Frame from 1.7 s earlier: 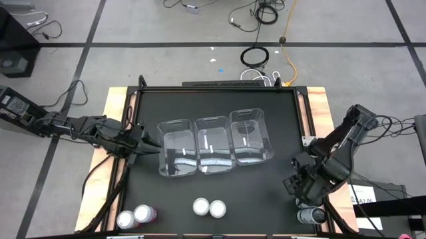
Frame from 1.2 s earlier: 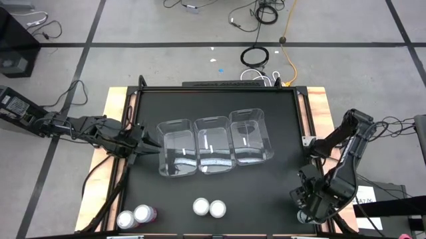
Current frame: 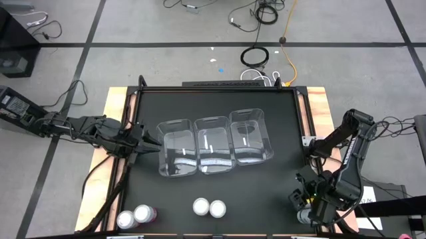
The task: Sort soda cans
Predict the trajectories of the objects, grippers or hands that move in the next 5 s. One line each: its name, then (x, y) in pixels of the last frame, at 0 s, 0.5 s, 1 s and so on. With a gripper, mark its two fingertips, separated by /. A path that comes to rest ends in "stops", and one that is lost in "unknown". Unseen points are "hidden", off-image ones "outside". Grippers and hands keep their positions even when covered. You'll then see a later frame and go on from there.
silver soda can: hidden hidden hidden hidden (310, 200) (310, 200) (310, 200) (310, 200) (310, 200) (310, 200) (302, 193)
robot's right gripper: (298, 195)/(309, 188) (302, 195)/(314, 188) (299, 198)/(315, 187) (305, 199)/(323, 190) (305, 201)/(323, 192) (303, 206)/(320, 197) (308, 205)/(325, 196) (308, 205)/(325, 196) (311, 205)/(322, 199) (310, 205)/(320, 198) (306, 196)/(316, 190)

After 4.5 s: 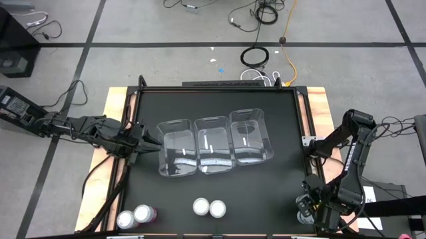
silver soda can: (310, 200) (302, 193) (288, 178) (277, 160) (268, 144) (261, 134) (254, 126) (250, 120) (253, 121) stops
robot's right gripper: (310, 205)/(320, 198) (306, 196)/(316, 190) (296, 181)/(304, 175) (286, 160)/(293, 156) (275, 144)/(283, 139) (260, 134)/(269, 128) (254, 123)/(263, 116) (255, 116)/(263, 109) stops

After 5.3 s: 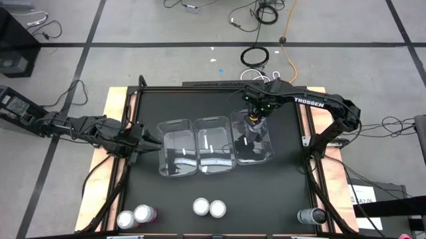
robot's right gripper: (255, 119)/(265, 112) (253, 116)/(263, 109) (259, 120)/(270, 113) (264, 146)/(276, 139) (271, 173)/(283, 165) (282, 191)/(294, 183) (306, 207)/(319, 199) (312, 214)/(322, 203) (318, 225)/(324, 210) (318, 227)/(323, 213) (319, 226)/(323, 215)

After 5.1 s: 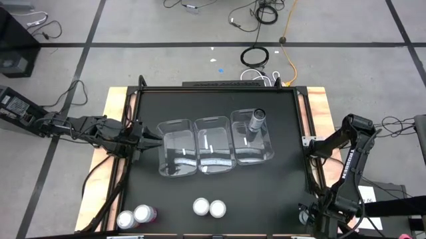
silver soda can: (312, 216) (302, 199) (276, 172) (255, 150) (247, 144) (241, 133) (239, 124) (240, 120) stops
robot's right gripper: (317, 225)/(323, 214) (307, 205)/(313, 194) (276, 177)/(281, 167) (259, 150)/(264, 140) (250, 145)/(252, 134) (242, 133)/(243, 122) (241, 126)/(242, 116) (242, 125)/(242, 113) (241, 125)/(241, 112) (240, 121)/(241, 108) (233, 112)/(238, 98)

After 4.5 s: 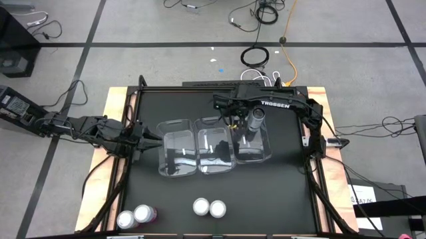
robot's right gripper: (240, 121)/(241, 108) (233, 112)/(238, 98) (234, 133)/(241, 120) (234, 166)/(240, 150) (219, 196)/(222, 179) (218, 217)/(220, 200) (217, 218)/(219, 201) (215, 217)/(218, 201) (214, 216)/(216, 200) stops

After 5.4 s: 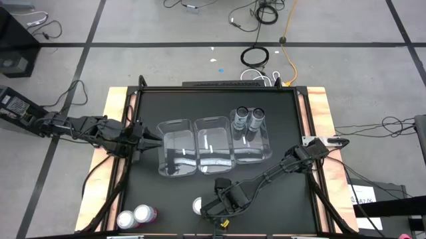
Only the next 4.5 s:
brown can with white top: hidden hidden hidden hidden hidden (216, 151) (216, 142) (216, 137) (218, 133) (218, 131)
robot's right gripper: (214, 218)/(216, 198) (214, 218)/(216, 199) (216, 216)/(217, 199) (218, 212)/(220, 196) (220, 188)/(224, 172) (217, 151)/(224, 139) (215, 137)/(219, 125) (216, 135)/(219, 124) (216, 133)/(218, 122) (215, 132)/(218, 120)

